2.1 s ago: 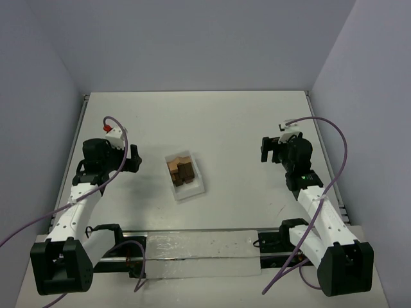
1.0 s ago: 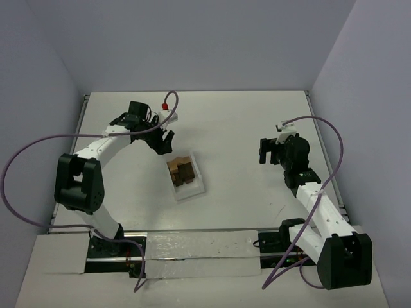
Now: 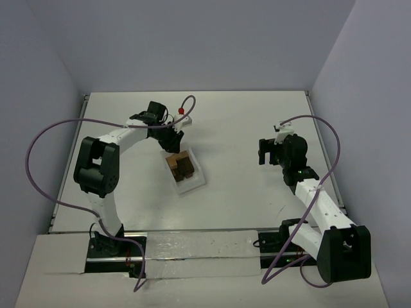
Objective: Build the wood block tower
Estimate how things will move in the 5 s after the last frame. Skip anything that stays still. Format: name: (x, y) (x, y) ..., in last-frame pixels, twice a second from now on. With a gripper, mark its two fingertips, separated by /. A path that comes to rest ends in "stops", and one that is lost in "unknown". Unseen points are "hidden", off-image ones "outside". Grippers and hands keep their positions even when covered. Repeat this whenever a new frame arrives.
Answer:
translucent plastic bin: (183, 169) (182, 163) (180, 158) (180, 152) (180, 144) (181, 147) (180, 147) (173, 125) (148, 114) (116, 131) (85, 154)
dark wood arch block: (187, 165) (186, 159) (185, 155) (185, 155) hidden hidden hidden (195, 165) stops
dark wood rectangular block: (182, 167) (180, 162) (179, 158) (180, 157) hidden hidden hidden (185, 171) stops
dark wood rectangular block: (178, 175) (177, 170) (177, 164) (177, 162) hidden hidden (175, 171) stops
medium brown rectangular block: (173, 169) (170, 161) hidden hidden (174, 153) (175, 155) (167, 176) stops
small dark wood block: (188, 175) (187, 168) hidden hidden hidden hidden (177, 163) hidden (177, 162) stops
light wood cube: (171, 162) (171, 159) (178, 168) (185, 178) hidden hidden (189, 222) stops
light wood cube: (177, 157) (174, 153) hidden hidden hidden hidden hidden (188, 182) stops
light wood cube: (184, 155) (180, 149) hidden hidden hidden hidden (214, 188) (217, 191) stops
robot's left gripper: (177, 148)/(180, 152) (176, 148)/(177, 149) (172, 126)/(173, 128) (177, 127)/(178, 129) (181, 132)/(182, 133) (184, 136)/(184, 137) (184, 137)/(184, 138) (172, 113)/(172, 114) (136, 97)/(137, 98) (90, 126)/(92, 126) (63, 152)/(65, 152)

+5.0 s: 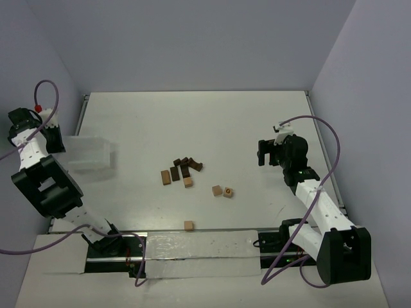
translucent plastic bin: (85, 153) (91, 168) stops
robot's left gripper: (64, 150)/(65, 150) (70, 165)/(72, 165) (65, 166)/(76, 166) (48, 143)/(68, 143) (121, 124)/(132, 139) (170, 149)/(166, 165) (189, 156)/(175, 172) (198, 159)/(182, 172) (197, 161)/(181, 173) (199, 162)/(182, 172) (195, 165)/(184, 172)

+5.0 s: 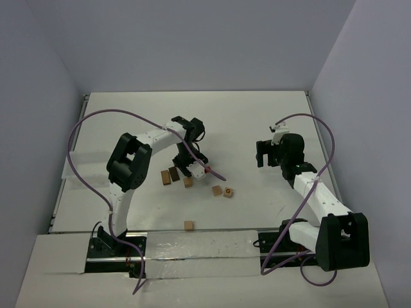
dark wood arch block: hidden (198, 169) (206, 150) (201, 146) (195, 142) (195, 133) (195, 133) (195, 135) (197, 139) (199, 142) (199, 142)
dark wood rectangular block: (186, 171) (195, 175) (201, 153) (196, 149) (191, 145) (191, 136) (191, 136) (191, 137) (194, 142) (196, 145) (196, 145)
robot's left gripper: (195, 165)/(184, 172) (201, 168)/(191, 177) (206, 149)/(201, 159) (197, 150)/(194, 155) (196, 147)/(193, 148) (195, 139)/(194, 137) (195, 139)/(194, 136) (195, 141)/(194, 138) (196, 144)/(195, 141) (199, 148)/(197, 145) (199, 148)/(197, 145)
robot's right gripper: (257, 156)/(277, 152) (257, 155)/(277, 151) (255, 143)/(275, 138) (245, 132)/(262, 119) (220, 142)/(235, 120) (208, 154)/(220, 130) (199, 156)/(213, 133) (193, 152)/(207, 131) (189, 151)/(203, 130) (185, 153)/(199, 132) (188, 149)/(198, 133)

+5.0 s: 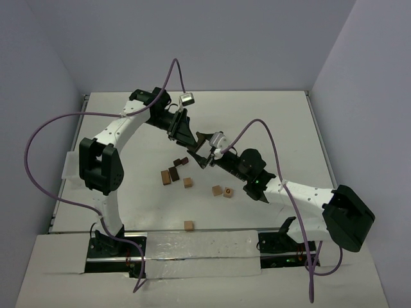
dark wood arch block: (199, 142) (201, 145) (208, 148) (218, 157) (222, 175) (223, 176) (223, 176) (223, 176) (223, 176) hidden hidden
dark wood rectangular block: (196, 145) (199, 148) (209, 151) (221, 158) (227, 168) (233, 165) (237, 164) (227, 173) (221, 175) (223, 179) (220, 181)
robot's left gripper: (199, 148)/(197, 145) (199, 150)/(197, 144) (193, 148)/(191, 143) (192, 145)/(189, 143) (189, 152)/(195, 154) (183, 143)/(191, 152) (176, 143)/(183, 151) (170, 143)/(177, 149) (169, 145)/(175, 151) stops
robot's right gripper: (188, 149)/(198, 133) (190, 151)/(200, 135) (201, 155)/(210, 139) (217, 163)/(223, 147) (223, 172)/(224, 157) (231, 169)/(229, 156) (240, 169)/(231, 158) (234, 172)/(222, 164) (229, 175)/(216, 167) (233, 177)/(220, 171) (229, 181)/(216, 174)

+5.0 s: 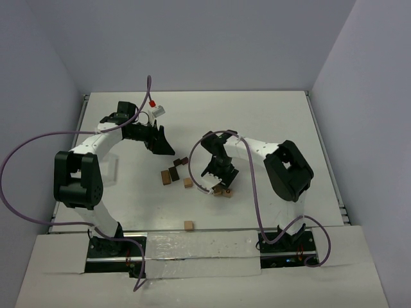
dark wood arch block: hidden (224, 175) (224, 175) (224, 175) (224, 175) (224, 175) (224, 175) (224, 176) (217, 159) stops
dark wood rectangular block: (220, 181) (219, 182) (219, 182) (219, 182) (219, 182) (219, 182) (219, 182) (220, 182) (211, 162) (208, 159) (206, 160)
robot's left gripper: (169, 146)/(175, 153) (169, 146)/(174, 153) (163, 144)/(170, 151) (158, 144)/(166, 150) (158, 146)/(166, 152) stops
robot's right gripper: (229, 181)/(216, 174) (233, 181)/(216, 168) (215, 165)/(226, 148) (206, 173)/(222, 162) (208, 177)/(223, 164) (210, 183)/(224, 169) (214, 184)/(227, 170) (216, 182)/(226, 172) (207, 161)/(219, 155) (204, 157)/(218, 156) (203, 159)/(218, 159)

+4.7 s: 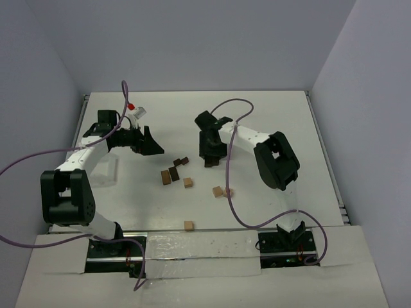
robot's right gripper: (205, 158)/(219, 158) (202, 159)/(216, 159) (197, 161)/(217, 161) (203, 159)/(223, 156) (216, 141)/(225, 140) (212, 145)/(221, 145) (207, 148)/(218, 148) (208, 148)/(219, 148) (211, 148)/(223, 148) stops

